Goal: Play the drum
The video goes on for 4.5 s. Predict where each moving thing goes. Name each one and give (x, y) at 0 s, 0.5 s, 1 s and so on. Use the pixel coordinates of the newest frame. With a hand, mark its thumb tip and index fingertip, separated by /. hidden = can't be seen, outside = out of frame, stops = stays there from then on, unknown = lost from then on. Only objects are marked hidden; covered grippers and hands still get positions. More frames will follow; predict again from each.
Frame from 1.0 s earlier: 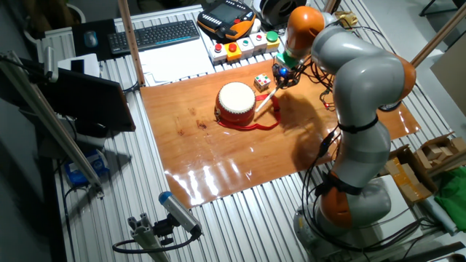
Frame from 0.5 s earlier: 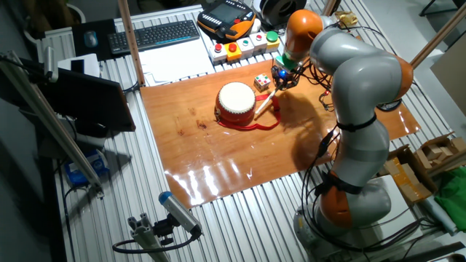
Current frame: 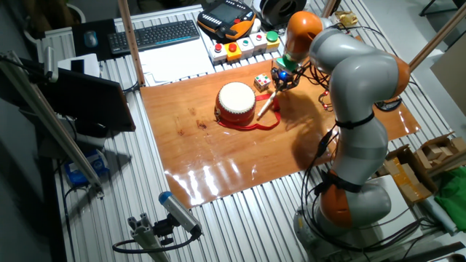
human hand: outside outside outside outside outside outside outside (163, 4)/(164, 9) (164, 2)/(163, 7) (174, 15)/(174, 22)

